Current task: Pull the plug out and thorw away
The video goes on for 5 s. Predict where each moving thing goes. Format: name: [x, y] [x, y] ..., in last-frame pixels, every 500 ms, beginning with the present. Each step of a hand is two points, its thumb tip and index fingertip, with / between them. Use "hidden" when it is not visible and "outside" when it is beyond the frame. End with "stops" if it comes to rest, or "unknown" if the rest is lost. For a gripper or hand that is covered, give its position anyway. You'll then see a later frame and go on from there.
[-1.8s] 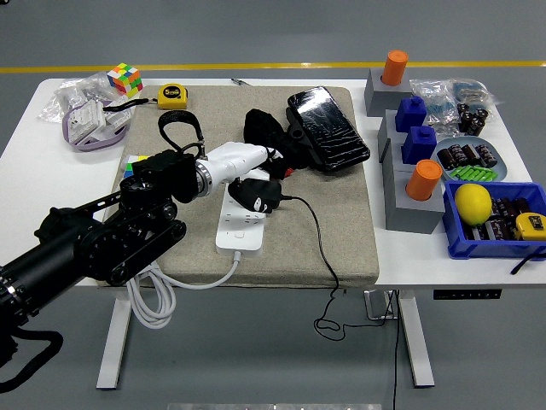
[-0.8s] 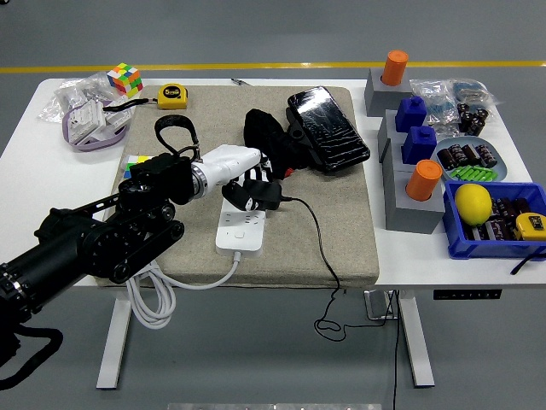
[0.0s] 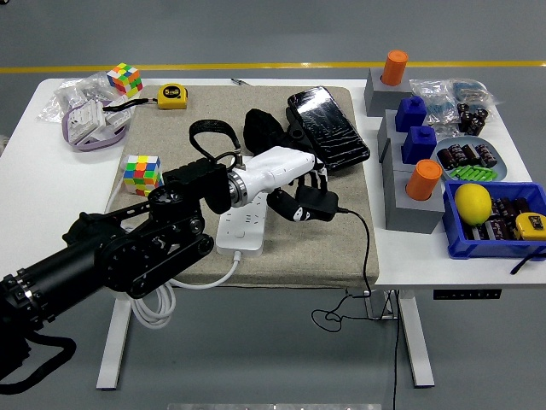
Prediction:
black power adapter plug: [317, 203] [311, 231] [311, 240] stops
white and black robot hand: [312, 216]/[324, 188] [305, 242]/[319, 217] [317, 229]/[320, 166] [264, 237]/[282, 182] [226, 251]/[246, 219] [223, 259]/[242, 232] [224, 261]/[244, 234] [234, 240]/[255, 211] [233, 213]/[248, 166] [223, 185]/[221, 131] [214, 150]/[192, 108]
human hand: outside outside outside [235, 135]/[241, 151] [239, 142]/[243, 160] [241, 144]/[244, 162] [241, 144]/[245, 162] [241, 144]/[244, 162] [226, 118]/[221, 138] [162, 78]/[153, 93] [72, 40]/[67, 47]

